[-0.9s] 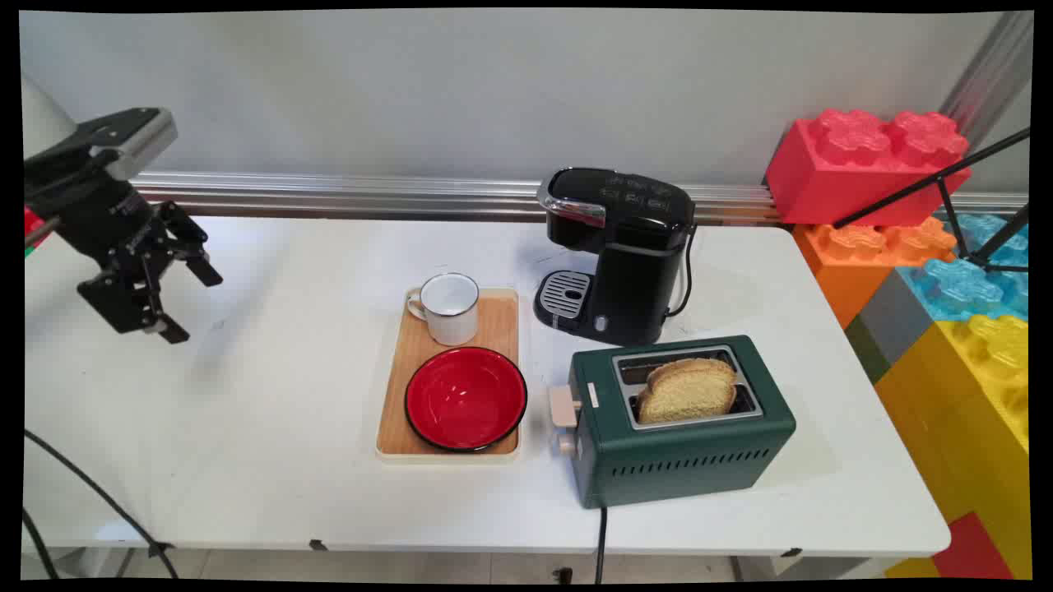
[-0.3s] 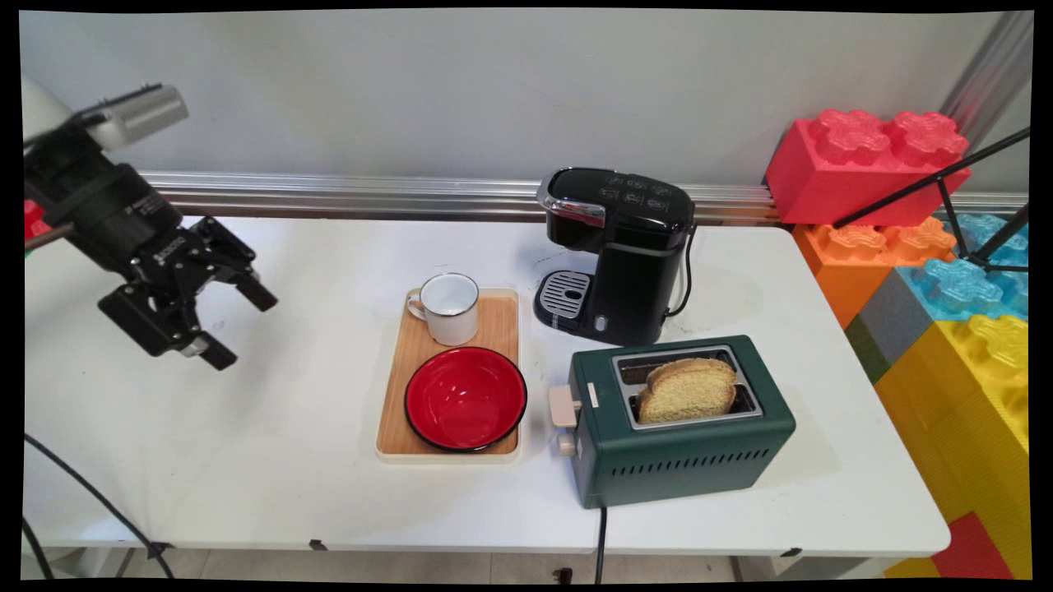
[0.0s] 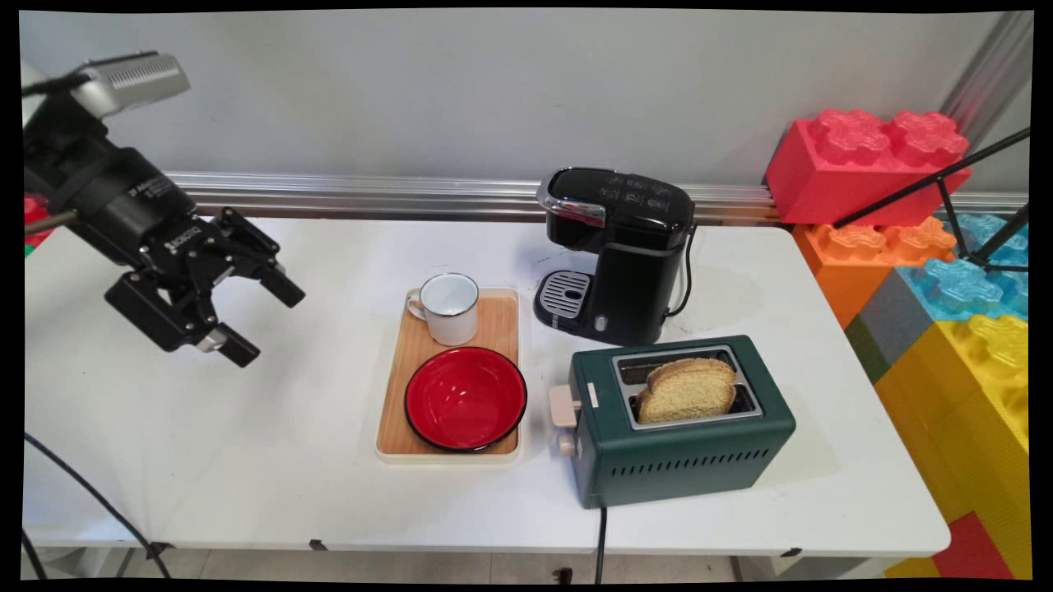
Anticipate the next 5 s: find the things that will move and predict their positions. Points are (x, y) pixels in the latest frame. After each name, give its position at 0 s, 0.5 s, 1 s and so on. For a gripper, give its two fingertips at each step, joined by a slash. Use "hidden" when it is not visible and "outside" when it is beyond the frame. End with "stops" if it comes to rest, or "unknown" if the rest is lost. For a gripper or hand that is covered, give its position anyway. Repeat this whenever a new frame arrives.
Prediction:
black robot gripper: (252, 357)/(298, 299) (283, 344)/(312, 306) (312, 332)/(325, 317) (355, 342)/(363, 333) (416, 359)/(423, 350) (481, 365)/(487, 357) (515, 381)/(520, 373) (534, 393)/(539, 384) (546, 400)/(551, 392) (554, 405)/(557, 397) (551, 413)/(555, 405)

